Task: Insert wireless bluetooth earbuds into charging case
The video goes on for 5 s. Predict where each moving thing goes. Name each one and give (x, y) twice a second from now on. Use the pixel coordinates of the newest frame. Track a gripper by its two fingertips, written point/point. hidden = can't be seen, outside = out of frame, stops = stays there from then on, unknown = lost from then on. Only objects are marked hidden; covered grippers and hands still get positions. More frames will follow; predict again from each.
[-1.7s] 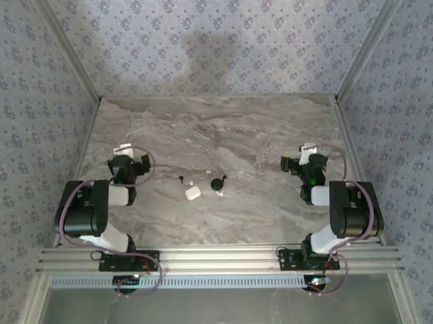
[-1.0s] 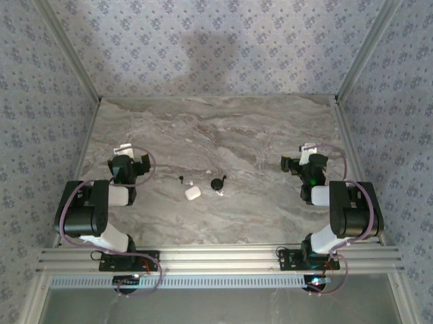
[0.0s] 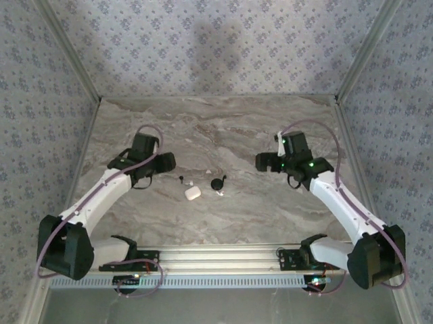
white charging case: (193, 193) (193, 193) (193, 193) (193, 193) (193, 193) hidden hidden hidden (214, 188) (218, 194) (219, 194)
robot's left gripper: (155, 165)/(171, 161) (171, 190)/(186, 182) (187, 191)/(203, 184) (184, 200)/(202, 193) (186, 201)/(202, 194) (188, 200)/(200, 195) (188, 189)/(201, 187) (188, 185)/(200, 188) (206, 185)/(214, 194) (215, 191)/(220, 202) (215, 192)/(220, 203)
robot's right gripper: (260, 160)/(284, 159) (246, 176)/(268, 180) (242, 174)/(264, 177) (243, 174)/(265, 176) (244, 173)/(265, 176) (245, 173)/(266, 176) (247, 176)/(268, 178) (244, 177)/(259, 177) (239, 174)/(249, 174) (231, 180)/(236, 180) (224, 188)/(228, 188)

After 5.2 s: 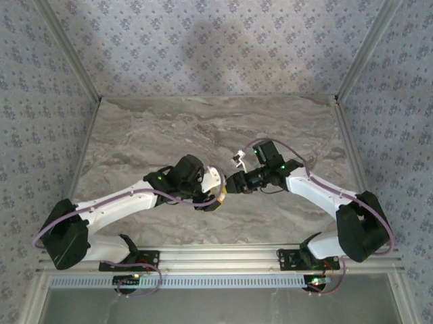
white charging case: (219, 194) (218, 193) (223, 187) (234, 184) (233, 196) (232, 197) (231, 198) (233, 197) (237, 193) stops
robot's left gripper: (215, 191)/(220, 203) (215, 191)/(220, 203) (214, 180)/(222, 197) (219, 179)/(224, 196) (221, 183)/(222, 200) (226, 194)/(224, 206) (226, 197)/(225, 204) (229, 198)/(228, 202) (233, 193)/(233, 197) stops
robot's right gripper: (221, 191)/(226, 191) (217, 195)/(220, 195) (227, 189)/(229, 188) (238, 190)/(239, 185) (239, 199)/(238, 195) (235, 201)/(235, 196) (234, 202)/(233, 197) (240, 202)/(239, 188) (242, 199)/(242, 183) (241, 193)/(241, 188) (241, 193)/(241, 188)

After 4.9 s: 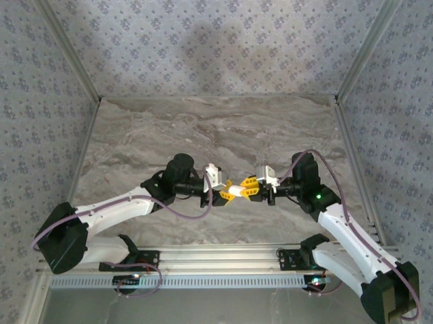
white charging case: (237, 191) (237, 191) (237, 191) (237, 191) (237, 191) (237, 191) (237, 189) (232, 183) (212, 165) (184, 153) (176, 153)
robot's left gripper: (234, 189)/(234, 198) (234, 192)/(234, 197) (234, 191)/(234, 197) (235, 189)/(235, 196) (235, 190)/(235, 198) (235, 192)/(235, 196) (235, 192)/(235, 196) (233, 189)/(233, 193) (211, 170)/(213, 172) (182, 157)/(185, 158) (175, 159)/(178, 160)
robot's right gripper: (241, 192)/(241, 188) (241, 193)/(241, 189) (241, 193)/(241, 188) (241, 193)/(241, 188) (241, 193)/(241, 188) (241, 194)/(241, 184) (243, 186)/(245, 174) (244, 180)/(247, 168) (244, 166)/(252, 162) (225, 177)/(234, 180) (216, 179)/(226, 183)

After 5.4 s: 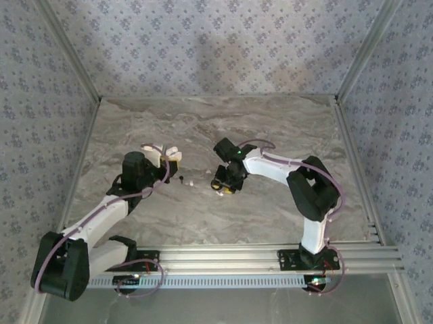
white charging case: (173, 155) (174, 154) (174, 154) (175, 153) (176, 154) (177, 153) (177, 154) (177, 154) (178, 154) (183, 156) (208, 167)
white earbud: (220, 193) (222, 194) (225, 196) (235, 199) (243, 200) (244, 199) (244, 198) (244, 198) (245, 198) (245, 198) hidden
robot's left gripper: (174, 160)/(177, 161) (174, 161)/(177, 162) (174, 160)/(177, 161) (176, 159)/(179, 160) (176, 160)/(179, 161) (176, 158)/(179, 160) (178, 159)/(180, 161) (178, 159)/(181, 161) (178, 159)/(181, 161) (180, 159)/(182, 160) (207, 172)/(209, 175)
robot's right gripper: (217, 187)/(224, 191) (220, 194)/(226, 197) (222, 195)/(226, 196) (237, 201)/(241, 200) (245, 200)/(248, 197) (241, 189)/(249, 185) (241, 195)/(251, 198) (241, 194)/(249, 198) (243, 196)/(248, 198) (243, 194)/(248, 196) (243, 168)/(248, 168)

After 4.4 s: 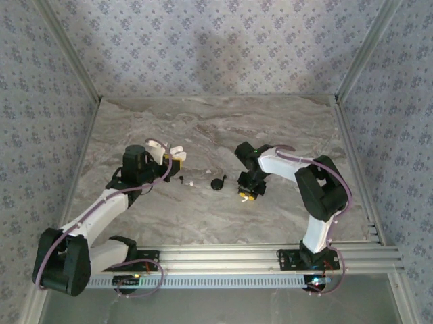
white charging case: (178, 154) (203, 165) (220, 170) (225, 168) (225, 166) (225, 164) (225, 163) (223, 161) (215, 158) (187, 154) (159, 149)
white earbud: (245, 198) hidden hidden hidden hidden hidden hidden hidden (220, 159) (191, 154) (162, 149)
robot's left gripper: (178, 159)/(181, 161) (204, 170)/(206, 172) (222, 174)/(223, 177) (224, 172)/(225, 175) (224, 169)/(225, 173) (225, 168)/(226, 171) (225, 167)/(226, 170) (225, 166)/(226, 169) (213, 160)/(215, 163) (178, 150)/(181, 151) (159, 154)/(162, 154)
robot's right gripper: (244, 196)/(248, 198) (243, 173)/(248, 174) (238, 157)/(243, 155) (229, 162)/(233, 160) (230, 162)/(234, 159) (228, 161)/(233, 158) (223, 165)/(232, 159) (236, 155)/(245, 152) (233, 157)/(242, 157) (211, 165)/(220, 168) (191, 171)/(198, 176)

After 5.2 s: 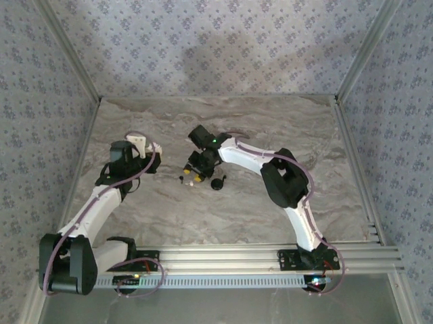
white earbud: (190, 184) (190, 184) (190, 184) (193, 185) (195, 187) (202, 192) (215, 201) (226, 208) (228, 207) stops
robot's right gripper: (187, 173)/(194, 178) (184, 179)/(192, 184) (186, 182)/(193, 187) (186, 183)/(192, 187) (189, 185)/(193, 187) (201, 193)/(205, 194) (213, 203)/(216, 203) (229, 209)/(232, 207) (228, 204)/(235, 200) (229, 202)/(238, 203) (225, 203)/(233, 206)

